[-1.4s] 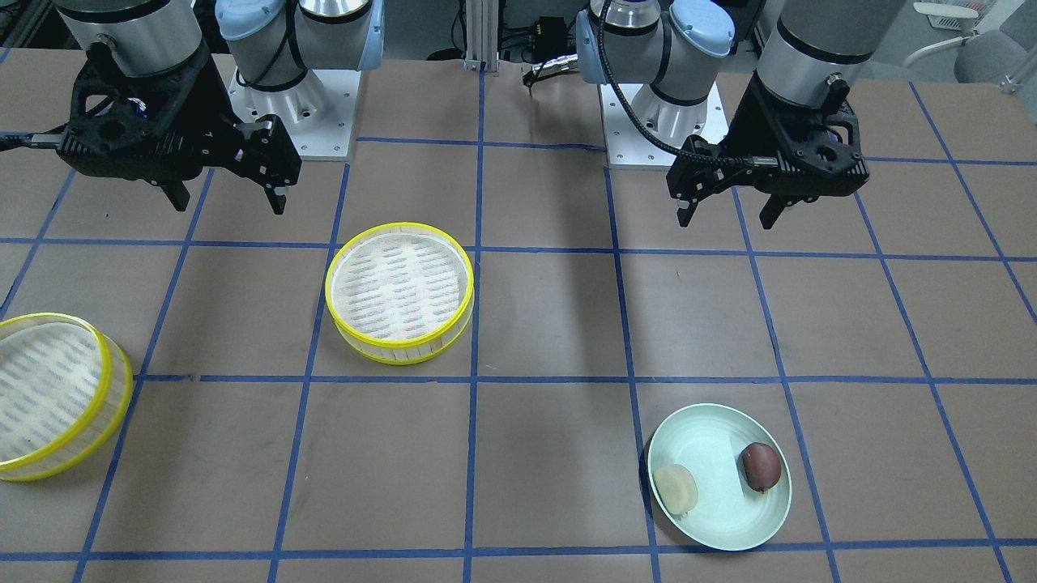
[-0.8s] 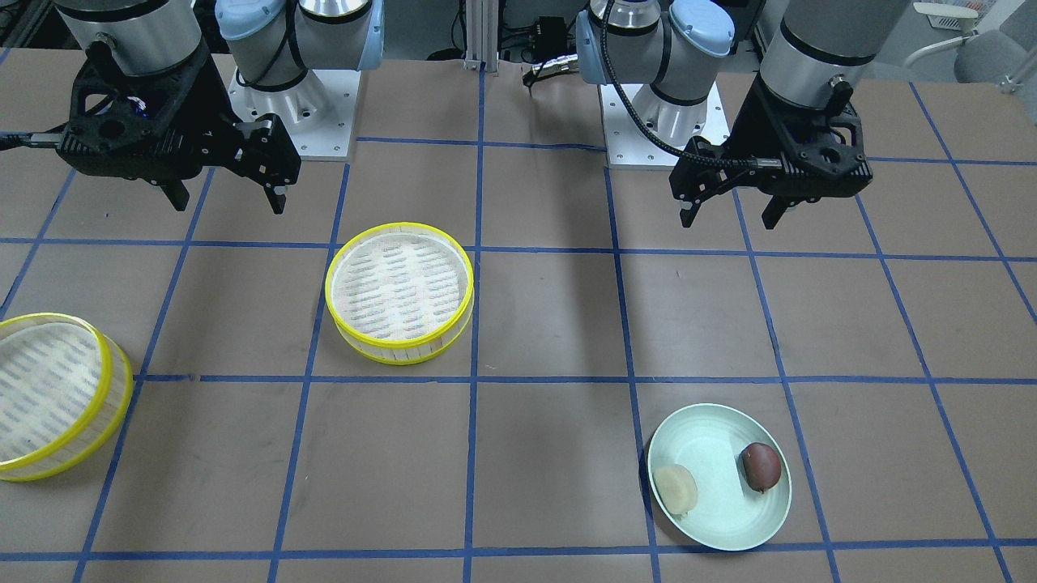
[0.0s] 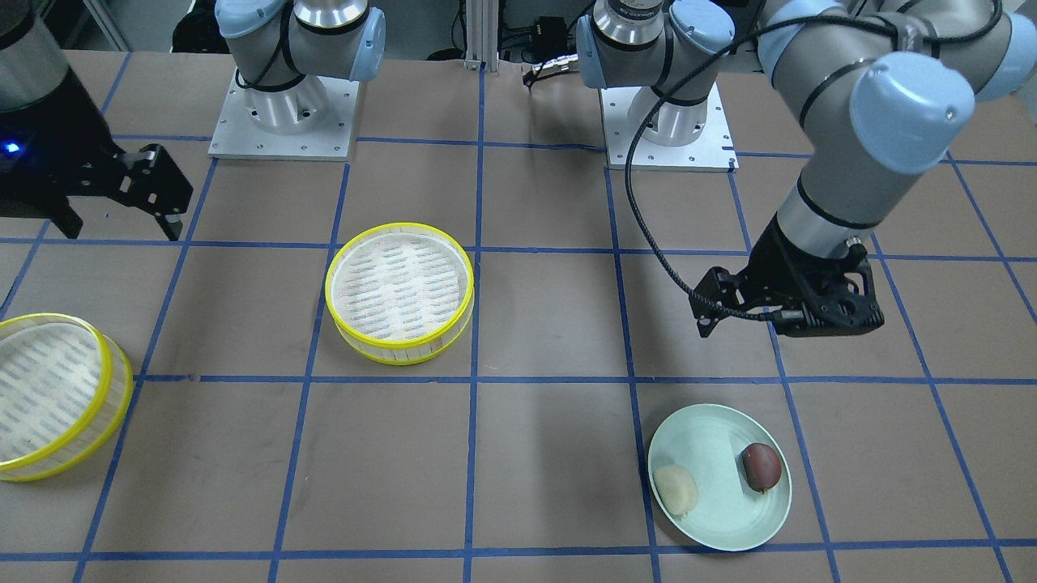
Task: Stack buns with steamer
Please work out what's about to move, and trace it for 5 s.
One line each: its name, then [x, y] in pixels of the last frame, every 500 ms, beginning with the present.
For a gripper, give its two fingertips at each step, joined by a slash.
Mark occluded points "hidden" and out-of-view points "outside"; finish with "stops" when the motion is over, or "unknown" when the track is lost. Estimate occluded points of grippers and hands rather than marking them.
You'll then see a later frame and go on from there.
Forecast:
yellow-rimmed steamer tray: [49, 395] [49, 395] [49, 395] [49, 395] [47, 388] [46, 379] [56, 353] [72, 316] [121, 281] [187, 246] [251, 216]
white bun: [676, 487] [676, 487] [676, 487] [676, 487] [678, 477] [680, 465] hidden hidden hidden hidden hidden
robot's left gripper: [771, 333]/[703, 335] [745, 427]/[683, 429] [718, 472]/[663, 473] [705, 490]/[661, 492] [687, 494]/[676, 494] [700, 478]/[694, 478] [610, 405]/[605, 405] [456, 312]/[451, 312] [440, 279]/[436, 279] [440, 274]/[429, 274] [465, 273]/[409, 273]
robot's right gripper: [172, 232]/[79, 229] [63, 277]/outside [21, 347]/outside outside outside outside outside outside [27, 260]/[19, 259] [118, 213]/[110, 212] [172, 198]/[165, 197]

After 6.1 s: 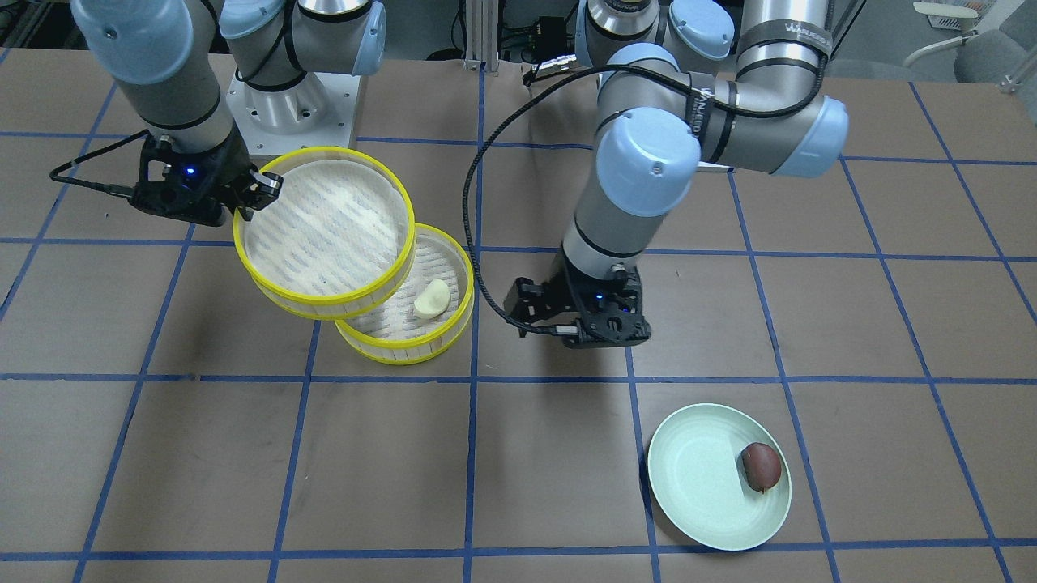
yellow-rimmed steamer tray: [324, 233] [360, 243] [380, 256] [395, 267] stops
brown bun: [762, 466] [762, 466] [762, 466] [762, 466] [762, 466] [762, 466] [759, 467] [746, 464] [692, 446] [639, 427] [537, 370]
robot's left gripper: [586, 327]/[522, 330] [715, 368]/[649, 366] [762, 399]/[696, 396] [778, 443]/[714, 437] [783, 461]/[720, 452] [791, 474]/[734, 463] [793, 476]/[733, 465] [770, 475]/[737, 468] [752, 475]/[741, 474] [674, 441]/[664, 441] [504, 360]/[497, 360]
robot's right gripper: [248, 214]/[242, 213] [290, 229]/[284, 229] [315, 252]/[310, 251] [325, 260]/[319, 259] [326, 260]/[321, 259] [328, 259]/[323, 259] [327, 262]/[322, 261] [327, 263]/[317, 262] [344, 261]/[290, 256] [327, 255]/[254, 247] [310, 211]/[225, 204]

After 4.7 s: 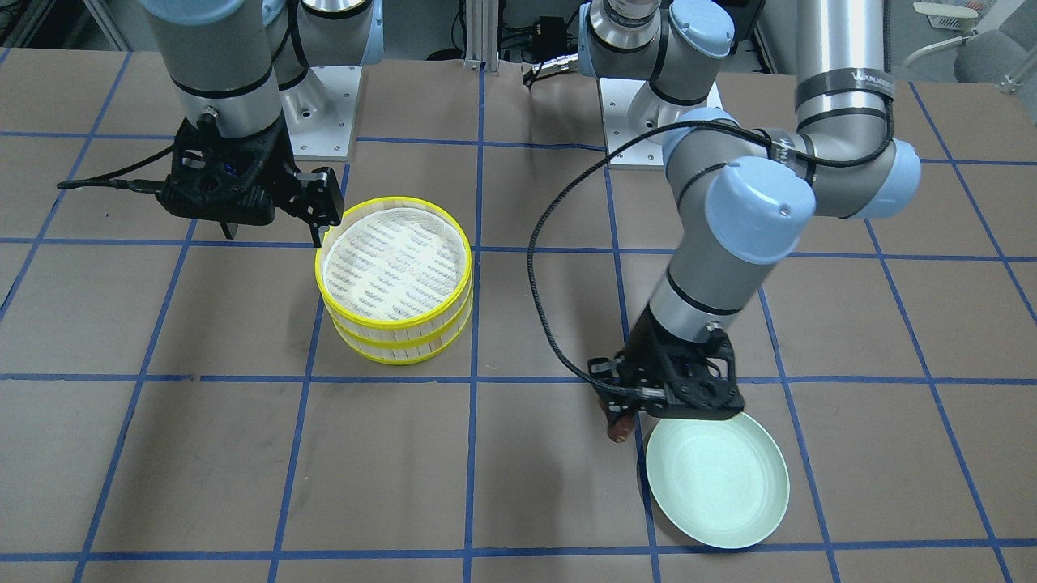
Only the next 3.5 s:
brown bun: [621, 421] [494, 344] [407, 289] [414, 288] stops
robot's left gripper: [622, 419]/[615, 419] [454, 330]/[446, 330] [404, 281]/[396, 281] [423, 270]/[366, 270] [429, 270]/[365, 269] [488, 300]/[421, 294] [611, 315]/[539, 306] [719, 272]/[641, 266]
robot's right gripper: [317, 242]/[239, 234] [313, 203]/[227, 197] stops

